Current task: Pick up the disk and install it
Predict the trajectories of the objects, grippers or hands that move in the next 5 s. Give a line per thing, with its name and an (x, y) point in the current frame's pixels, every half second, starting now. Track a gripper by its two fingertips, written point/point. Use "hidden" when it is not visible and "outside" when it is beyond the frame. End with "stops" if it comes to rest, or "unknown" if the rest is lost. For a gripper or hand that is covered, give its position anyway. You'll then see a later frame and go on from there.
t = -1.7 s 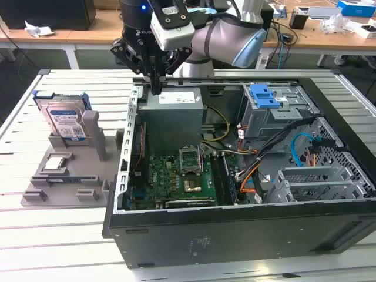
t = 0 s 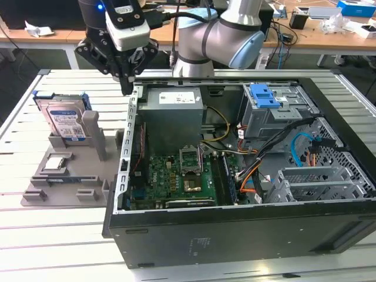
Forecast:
gripper: (130, 91)/(130, 91) (121, 91)/(121, 91) (114, 92)/(114, 92) (107, 92)/(107, 92) (100, 92)/(100, 92) (93, 92)/(93, 92) (87, 92)/(86, 92) (79, 92)/(79, 92) (73, 92)/(73, 92) (68, 92)/(68, 92) (62, 92)/(62, 92)

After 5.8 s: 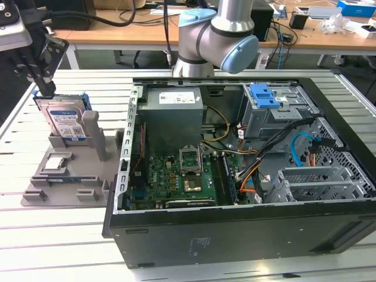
gripper: (48, 92)/(48, 92) (42, 92)/(42, 92) (36, 92)/(36, 92) (29, 93)/(29, 93) (22, 93)/(22, 93) (16, 93)/(15, 93) (9, 93)/(9, 93) (4, 93)/(4, 93) (11, 89)/(11, 89) (19, 88)/(18, 88) (21, 88)/(20, 88)

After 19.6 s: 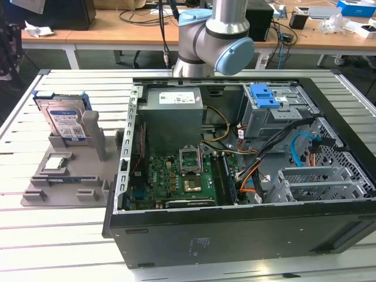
gripper: (18, 88)/(17, 88) (18, 88)/(17, 88) (18, 87)/(17, 88) (22, 82)/(12, 93) (23, 81)/(11, 93) (23, 81)/(12, 93) (25, 81)/(14, 94) (26, 82)/(15, 94) (29, 83)/(18, 95) (34, 81)/(24, 92) (37, 78)/(27, 90)

